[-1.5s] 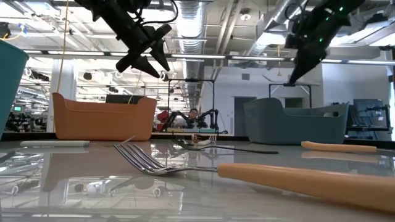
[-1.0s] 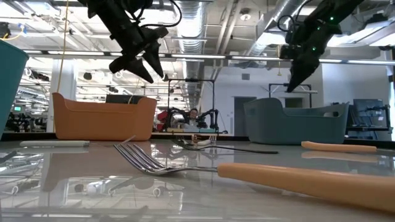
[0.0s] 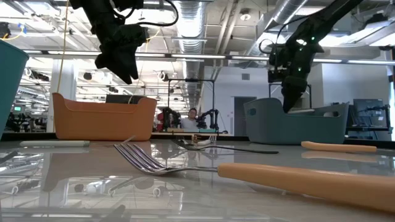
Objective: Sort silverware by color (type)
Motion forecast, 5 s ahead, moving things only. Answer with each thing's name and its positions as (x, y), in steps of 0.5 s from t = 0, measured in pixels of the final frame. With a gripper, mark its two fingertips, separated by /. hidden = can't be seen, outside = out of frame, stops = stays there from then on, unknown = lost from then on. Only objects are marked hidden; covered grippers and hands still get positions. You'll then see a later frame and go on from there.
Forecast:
black metal fork: (223, 147) (223, 147) (223, 147) (223, 147) (223, 147) (223, 147) (223, 147) (224, 142) (225, 134) (228, 92) (222, 61)
robot's left gripper: (131, 83)/(137, 79) (119, 86)/(125, 80) (132, 82)/(138, 76) (181, 92)/(188, 84) (200, 96)/(206, 86) (145, 86)/(145, 81) (130, 62)/(127, 51) (130, 63)/(130, 52) (132, 64)/(132, 54) (137, 57)/(139, 47) (170, 46)/(176, 31)
robot's right gripper: (283, 114)/(283, 114) (292, 126)/(292, 127) (296, 111)/(298, 113) (292, 70)/(295, 74) (285, 48)/(286, 55) (261, 57)/(260, 67) (227, 113)/(233, 118) (215, 149)/(221, 151) (226, 153)/(226, 153) (228, 91)/(228, 91) (217, 56)/(218, 56)

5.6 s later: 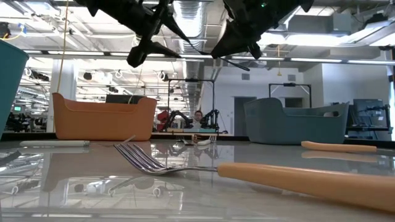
black metal fork: (216, 57) (216, 55) (215, 53) (215, 52) (208, 58) hidden hidden hidden hidden hidden hidden
robot's left gripper: (182, 56)/(190, 42) (184, 52)/(191, 40) (192, 57)/(199, 44) (197, 62)/(203, 52) (203, 52)/(203, 52) (161, 40)/(161, 40) outside outside outside outside outside
robot's right gripper: (213, 55)/(213, 56) (212, 55)/(213, 55) (212, 54)/(212, 54) (211, 51)/(211, 52) (210, 50)/(212, 52) (220, 18)/(223, 30) (208, 35)/(213, 45) (204, 35)/(208, 45) stops

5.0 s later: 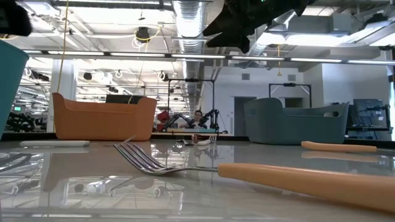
orange-handled fork: (354, 149) (354, 149) (354, 149) (355, 149) (356, 149) (339, 135) (297, 101) (255, 67) (240, 55) (245, 58) (247, 68)
robot's left gripper: outside (131, 4)/outside (174, 36)/(174, 28) (176, 38)/(178, 29) (175, 39)/(177, 30) (172, 44)/(174, 36) (165, 54)/(169, 44) (191, 52)/(195, 40) (218, 58)/(221, 45) (228, 60)/(232, 47) (232, 59)/(236, 46)
robot's right gripper: (204, 34)/(208, 45) (225, 52)/(229, 66) (366, 86)/(364, 91) (377, 139)/(378, 139) (372, 160)/(373, 157) (357, 150)/(357, 149) (273, 89)/(273, 90) (245, 65)/(244, 65) (246, 66)/(243, 66) (249, 71)/(247, 70) (256, 84)/(254, 83)

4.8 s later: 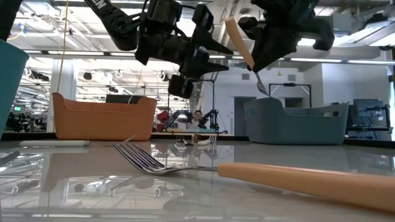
orange-handled fork: (247, 59) (247, 83) (246, 98) (238, 97) (238, 97) (228, 88) (224, 86) (209, 76) (163, 65) (120, 77) hidden
robot's left gripper: (230, 65)/(233, 53) (225, 73)/(231, 61) (216, 84)/(223, 71) (208, 82)/(216, 68) (210, 84)/(217, 70) (211, 84)/(217, 72) (214, 81)/(215, 77) (208, 83)/(210, 79) (168, 57)/(169, 55) (115, 83)/(116, 83) (95, 94)/(96, 95)
robot's right gripper: (253, 71)/(250, 70) (253, 96)/(250, 95) (254, 107)/(251, 106) (246, 104)/(243, 103) (244, 104)/(241, 102) (235, 96)/(232, 95) (235, 96)/(230, 93) (251, 49)/(244, 50) (267, 16)/(265, 24) (258, 37)/(257, 43) (258, 43)/(256, 48)

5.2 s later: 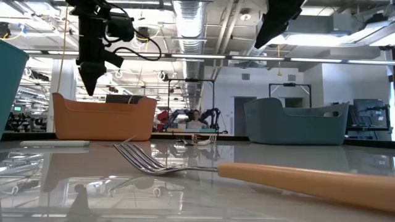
white-handled fork: (207, 142) (207, 142) (207, 142) (207, 142) (207, 142) (207, 142) (207, 142) (207, 142) (210, 141) (219, 141) (219, 142)
robot's left gripper: (91, 93)/(92, 95) (91, 91)/(93, 92) (146, 50)/(143, 40) (157, 44)/(153, 34) (170, 70)/(172, 62) (192, 109)/(201, 103) (202, 130)/(214, 129) (200, 134)/(213, 134) (196, 145)/(209, 145) (203, 145)/(205, 145) (212, 126)/(212, 126)
robot's right gripper: (258, 42)/(256, 48) (263, 29)/(266, 44) (315, 13)/(312, 38) (305, 50)/(302, 69) (311, 62)/(304, 73) (334, 42)/(324, 52) (356, 9)/(344, 21) outside/(350, 12) outside/(347, 12) outside/(345, 11) outside/(344, 11)

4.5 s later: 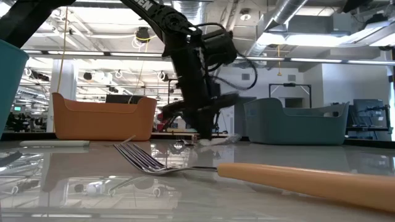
white-handled fork: (219, 141) (219, 142) (220, 143) (220, 144) (220, 144) (224, 144) (230, 112) (242, 84) (264, 76) hidden hidden
robot's left gripper: (203, 145)/(205, 145) (212, 126)/(212, 126) (213, 90)/(213, 90) (220, 121)/(228, 119) (220, 143)/(229, 144) (213, 155)/(214, 156) (222, 116)/(223, 116) (242, 78)/(243, 77) (269, 69)/(270, 68) (271, 87)/(274, 84) (268, 85)/(275, 80)
robot's right gripper: outside/(345, 11) outside/(344, 11) outside/(326, 11) (324, 8)/(320, 19) (329, 5)/(324, 17) (329, 6)/(324, 17) (329, 6)/(325, 17) (329, 6)/(325, 17) (326, 4)/(322, 16) (318, 7)/(317, 18) (316, 7)/(315, 18)

